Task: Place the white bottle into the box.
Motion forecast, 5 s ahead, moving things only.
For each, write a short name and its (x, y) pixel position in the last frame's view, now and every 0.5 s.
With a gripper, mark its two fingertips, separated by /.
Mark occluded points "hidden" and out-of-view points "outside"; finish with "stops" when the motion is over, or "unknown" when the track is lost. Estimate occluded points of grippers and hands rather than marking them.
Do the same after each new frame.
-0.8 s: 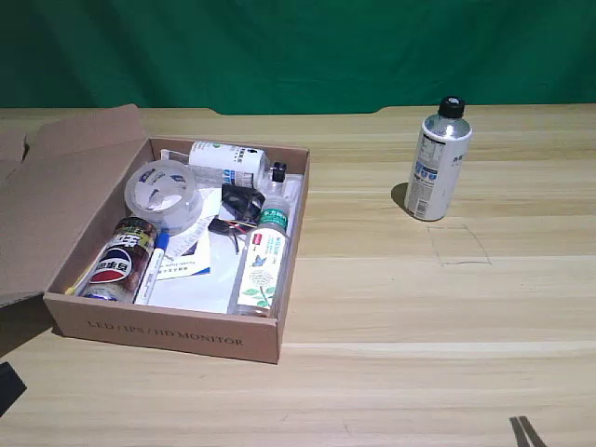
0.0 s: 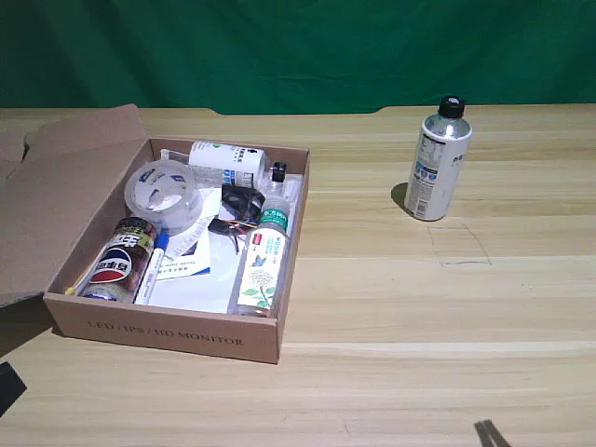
white bottle with black cap: (438, 162) (438, 162) (438, 162) (438, 162) (438, 162) (438, 162) (438, 162) (445, 161) (451, 151) (344, 163) (202, 183)
gripper: outside (558, 236)/(564, 234) (553, 222)/(592, 212) (525, 201)/(594, 184) (454, 158)/(513, 144) (422, 148)/(475, 149) (416, 148)/(466, 149) (416, 177)/(463, 179) (437, 175)/(473, 177) (296, 144)/(333, 131) (188, 226)/(223, 203)

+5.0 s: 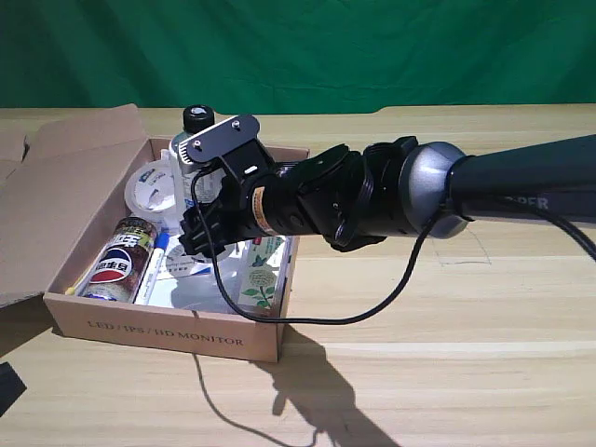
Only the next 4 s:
white bottle with black cap: (202, 183) (204, 203) (206, 222) (207, 233) stops
gripper: (188, 226)/(223, 203) (181, 191)/(233, 166) outside outside outside outside outside stops

